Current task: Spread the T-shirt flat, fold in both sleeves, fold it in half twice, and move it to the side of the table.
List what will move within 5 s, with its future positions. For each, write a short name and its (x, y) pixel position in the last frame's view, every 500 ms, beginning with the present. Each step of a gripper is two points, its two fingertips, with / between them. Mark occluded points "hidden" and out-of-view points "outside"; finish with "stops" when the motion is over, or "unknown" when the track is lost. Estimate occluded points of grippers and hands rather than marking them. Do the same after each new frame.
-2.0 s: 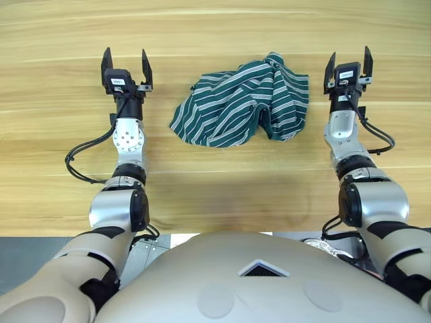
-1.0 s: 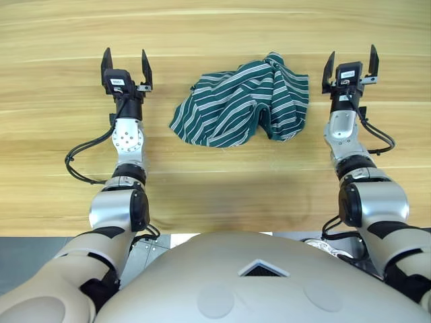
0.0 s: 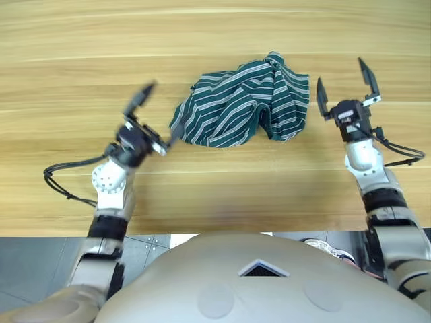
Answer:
green striped T-shirt: (244, 104) (244, 105) (244, 105) (244, 104) (243, 103) (244, 102) (243, 102) (245, 79) (249, 40) (246, 34) (238, 73)
left gripper: (155, 81)/(189, 116) (186, 105)/(206, 133) (210, 124)/(218, 146) (207, 126)/(211, 136) (206, 122)/(208, 129) (195, 115)/(198, 121) (193, 116)/(195, 122) outside outside outside (169, 112)/(172, 117)
right gripper: (319, 77)/(359, 57) (306, 107)/(335, 84) (298, 132)/(317, 107) (308, 134)/(324, 109) (292, 132)/(303, 104) (292, 129)/(299, 112) (295, 122)/(298, 114) outside outside outside (299, 126)/(300, 120)

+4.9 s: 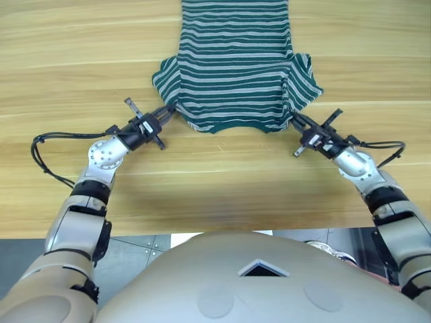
green striped T-shirt: (236, 65) (243, 90) (243, 92) (240, 97) (236, 101) (235, 104) stops
left gripper: (173, 104)/(175, 108) (161, 134)/(166, 142) (169, 153)/(184, 173) (186, 147)/(200, 168) (202, 140)/(216, 163) (192, 136)/(203, 158) (157, 133)/(166, 154) (145, 120)/(153, 142) (141, 107)/(148, 129) (149, 112)/(153, 129) (145, 111)/(148, 118)
right gripper: (290, 118)/(292, 112) (316, 146)/(317, 139) (302, 156)/(313, 142) (302, 142)/(315, 126) (302, 128)/(316, 111) (300, 119)/(315, 101) (296, 114)/(313, 96) (295, 116)/(312, 99) (295, 120)/(312, 104) (294, 123)/(312, 108) (293, 126)/(310, 109)

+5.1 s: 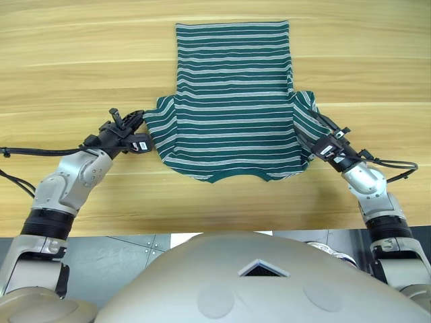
left gripper: (144, 111)/(146, 116) (159, 109)/(161, 113) (182, 107)/(183, 112) (201, 115)/(205, 128) (198, 113)/(209, 138) (191, 106)/(208, 141) (186, 102)/(205, 137) (188, 107)/(205, 142) (189, 110)/(207, 145) (194, 112)/(211, 146) (201, 117)/(217, 150)
right gripper: (293, 127)/(310, 110) (292, 128)/(308, 112) (289, 130)/(305, 115) (312, 110)/(332, 94) (333, 102)/(351, 85) (319, 134)/(326, 118) (319, 127)/(321, 120) (326, 120)/(327, 116) (298, 120)/(299, 116) (286, 121)/(288, 117) (273, 131)/(277, 124)

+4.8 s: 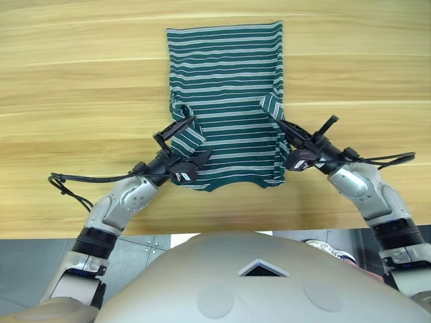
left gripper: (196, 116)/(213, 150) (209, 118)/(223, 151) (223, 119)/(233, 152) (229, 120)/(238, 153) (224, 121)/(234, 153) (219, 122)/(231, 154) (159, 120)/(175, 152) (137, 126)/(152, 159) (175, 145)/(181, 180) (184, 166)/(186, 202) (177, 151)/(181, 186)
right gripper: (276, 123)/(277, 119) (269, 142)/(275, 131) (263, 161)/(273, 143) (262, 169)/(276, 147) (272, 162)/(289, 138) (282, 155)/(301, 130) (308, 139)/(325, 117) (319, 141)/(332, 121) (307, 161)/(316, 142) stops

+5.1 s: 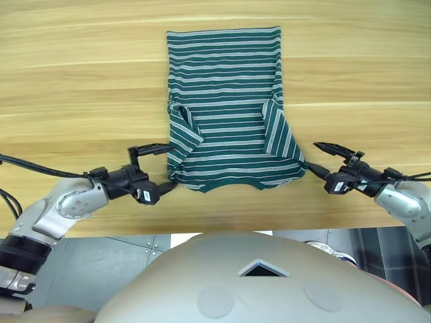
green striped T-shirt: (228, 111) (228, 111) (228, 111) (228, 110) (228, 115) (228, 119) (223, 86) (223, 77) (221, 75) (221, 79) (226, 100)
left gripper: (174, 147)/(179, 181) (177, 145)/(175, 172) (177, 152)/(176, 169) (177, 159)/(176, 167) (172, 158)/(172, 162) (166, 137)/(168, 143) (152, 59)/(157, 63) (152, 43)/(157, 46) (146, 29)/(160, 34) (121, 13)/(148, 25) (109, 14)/(146, 30)
right gripper: (304, 162)/(313, 143) (303, 161)/(312, 141) (300, 163)/(305, 149) (297, 164)/(299, 158) (300, 165)/(301, 160) (311, 140)/(313, 133) (294, 60)/(297, 55) (283, 27)/(290, 21) (267, 25)/(286, 8) (242, 35)/(263, 11) (260, 91)/(278, 63)

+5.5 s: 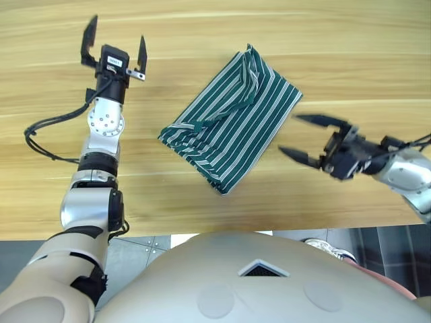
green striped T-shirt: (232, 120) (232, 120) (232, 120) (232, 120) (232, 120) (232, 120) (232, 120) (231, 126) (231, 128) (234, 116) (238, 104)
left gripper: (96, 15)/(143, 35) (197, 95)/(212, 126) (179, 75)/(200, 111) (147, 55)/(179, 87) (120, 43)/(161, 69) (122, 45)/(162, 70) (167, 65)/(190, 96) (165, 74)/(187, 103) (160, 78)/(183, 105) (180, 85)/(214, 121) (200, 91)/(246, 138)
right gripper: (277, 147)/(294, 116) (272, 96)/(288, 67) (267, 95)/(281, 69) (250, 84)/(262, 58) (230, 69)/(241, 42) (221, 74)/(233, 48) (230, 108)/(244, 85) (224, 144)/(235, 120) (212, 168)/(219, 146) (238, 148)/(249, 122) (265, 124)/(283, 94)

